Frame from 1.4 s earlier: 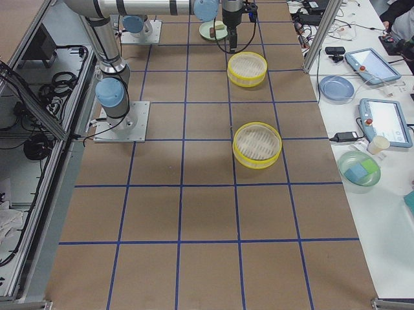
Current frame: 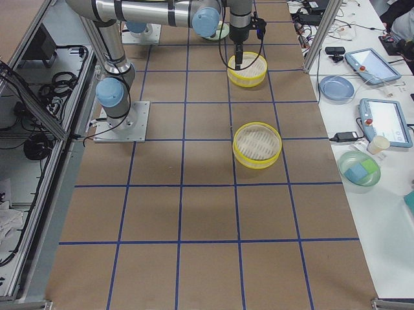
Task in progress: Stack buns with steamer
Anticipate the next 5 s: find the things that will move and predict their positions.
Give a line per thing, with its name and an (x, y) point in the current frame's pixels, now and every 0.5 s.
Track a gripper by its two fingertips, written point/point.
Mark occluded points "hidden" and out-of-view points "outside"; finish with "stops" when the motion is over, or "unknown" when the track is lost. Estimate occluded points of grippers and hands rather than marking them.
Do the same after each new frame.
yellow steamer tray: (257, 145) (257, 145) (257, 145) (257, 145) (256, 145) (256, 145) (256, 145) (256, 145) (256, 145) (256, 142) (257, 128)
white bun: hidden hidden hidden (219, 26) (218, 26) (218, 25) (226, 24) (235, 24) (243, 26) (248, 35) (252, 48)
brown bun: hidden hidden hidden (213, 32) (218, 30) (224, 28) stops
robot's left gripper: outside (223, 2)/(226, 9) (220, 11)/(224, 19) (220, 20)/(223, 27) (220, 25)/(221, 27) (223, 22)/(223, 22) (227, 15)/(227, 15) (239, 15)/(239, 15) (251, 28)/(251, 29) (256, 46)/(256, 46) (256, 55)/(258, 56)
robot's right gripper: (237, 55)/(237, 68) (246, 81)/(247, 96) (256, 122)/(258, 138) (257, 147)/(258, 163) (258, 155)/(259, 168) (257, 159)/(258, 167) (257, 159)/(258, 167) (258, 161)/(258, 166) (258, 162)/(258, 164) (259, 160)/(259, 162) (257, 146)/(257, 147)

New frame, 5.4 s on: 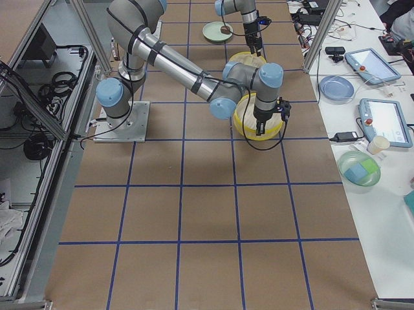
yellow steamer tray: (258, 117) (258, 93) (258, 69) (254, 65) (250, 60) stops
robot's left gripper: (254, 52)/(260, 54) (252, 40)/(258, 45) (243, 19)/(247, 26) (234, 16)/(231, 24) (229, 19)/(225, 26) (228, 23)/(225, 29) (227, 27)/(225, 32) (230, 25)/(229, 26) (233, 13)/(232, 14) (232, 9)/(232, 10) (234, 8)/(234, 9)
robot's right gripper: (259, 128)/(259, 129) (259, 106)/(259, 108) (254, 81)/(254, 82) (246, 65)/(246, 66) (243, 65)/(242, 66) (243, 66)/(243, 67) (244, 68)/(244, 69) stops

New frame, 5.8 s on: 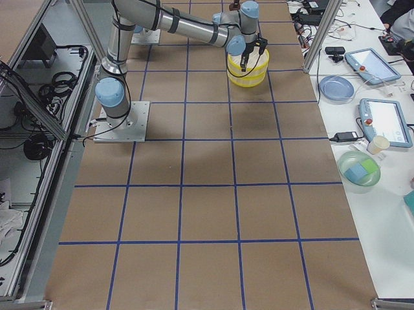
brown bun: hidden hidden hidden hidden (245, 27) (251, 40) (253, 45) (253, 48) stops
robot's left gripper: (235, 7)/(235, 8) (236, 8)/(236, 9) (236, 10)/(237, 11) (242, 16)/(243, 17) (248, 28)/(249, 28) (253, 40)/(255, 40) (251, 42)/(258, 41) (251, 39)/(258, 40) (248, 23)/(253, 28) outside/(244, 2) outside
robot's right gripper: (244, 70)/(244, 71) (244, 70)/(244, 72) (246, 64)/(244, 71) (242, 51)/(240, 59) (225, 41)/(227, 54) (225, 39)/(227, 52) (227, 38)/(229, 51) (226, 39)/(229, 52) (227, 39)/(229, 52) (228, 39)/(230, 51) (230, 39)/(233, 51)

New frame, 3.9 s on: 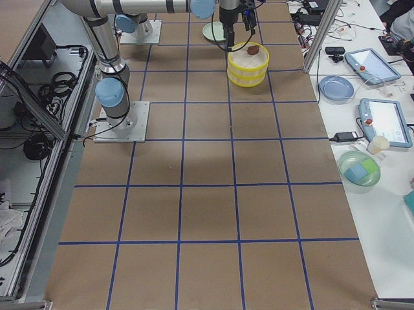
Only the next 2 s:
robot's left gripper: (248, 30)/(254, 33) (244, 2)/(248, 8) outside outside outside

